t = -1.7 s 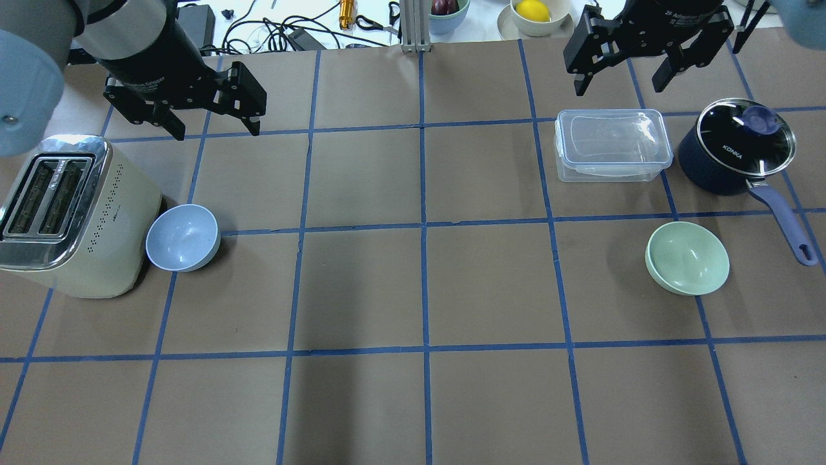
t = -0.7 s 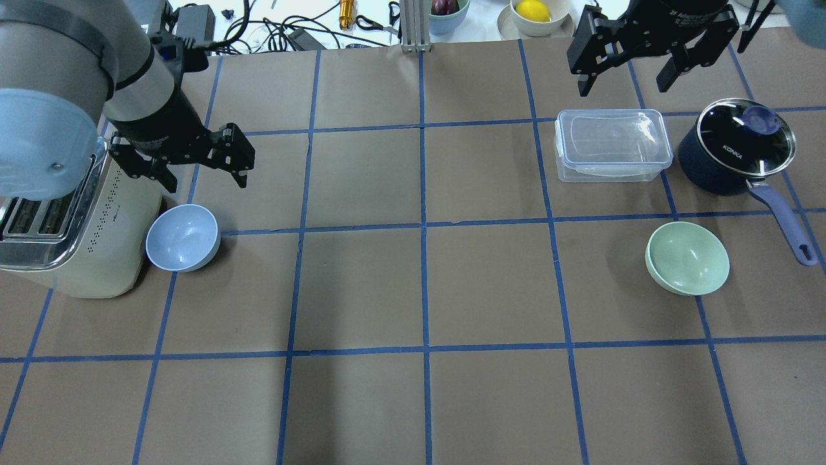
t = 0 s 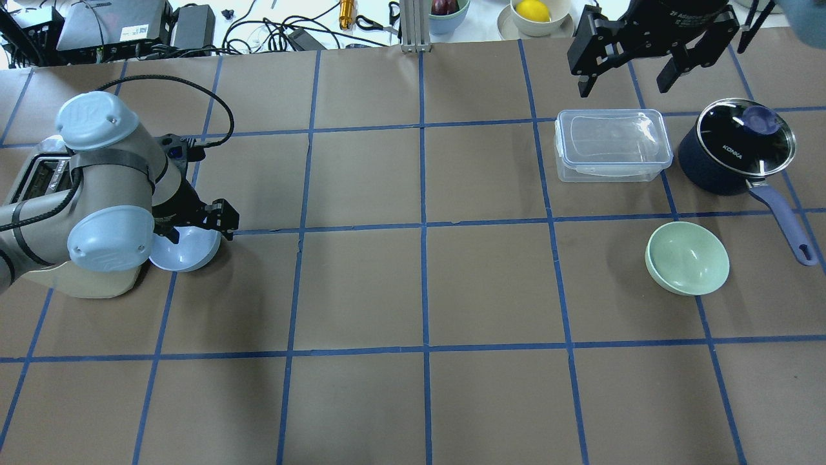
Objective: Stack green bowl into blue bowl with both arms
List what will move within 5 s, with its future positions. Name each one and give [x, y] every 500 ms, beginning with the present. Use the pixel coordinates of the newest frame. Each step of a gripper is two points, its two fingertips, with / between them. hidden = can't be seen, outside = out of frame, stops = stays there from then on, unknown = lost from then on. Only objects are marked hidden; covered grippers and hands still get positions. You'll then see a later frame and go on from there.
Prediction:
blue bowl: [182, 238] [182, 238] [184, 232] [224, 219] [328, 213] [407, 222] [419, 226] stops
robot's left gripper: [178, 235]/[227, 231] [190, 239]/[228, 237] [204, 237]/[223, 237] [244, 217]/[247, 217] [373, 200]/[375, 200] [440, 215]/[442, 215] [435, 191]/[457, 189] [317, 145]/[368, 142] [195, 141]/[257, 140] [169, 142]/[236, 142] [156, 146]/[226, 141]
robot's right gripper: [581, 89]/[652, 86] [581, 90]/[652, 86] [581, 91]/[652, 87] [581, 91]/[653, 88] [581, 92]/[653, 88] [581, 92]/[653, 88] [583, 98]/[654, 94] [625, 164]/[691, 161] [664, 201]/[719, 196] [690, 242]/[741, 236] [694, 264]/[735, 262]

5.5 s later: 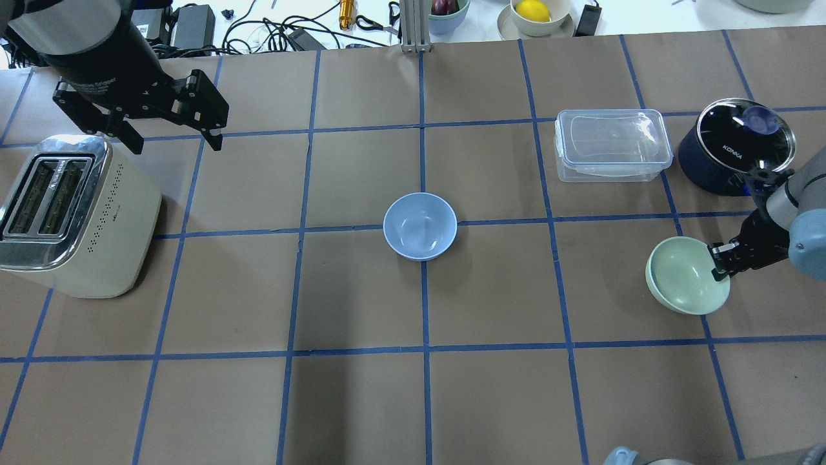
green bowl: [688, 275] [669, 250] [564, 225] [486, 225] [424, 225] stops
robot's right gripper: [707, 269]/[715, 268] [695, 244]/[698, 244] [590, 219]/[593, 219] [493, 218]/[496, 218] [458, 226]/[461, 226] [453, 217]/[456, 218] [444, 219]/[466, 222] [458, 186]/[508, 190] [505, 137]/[567, 138] [569, 117]/[635, 116] [576, 126]/[641, 123]

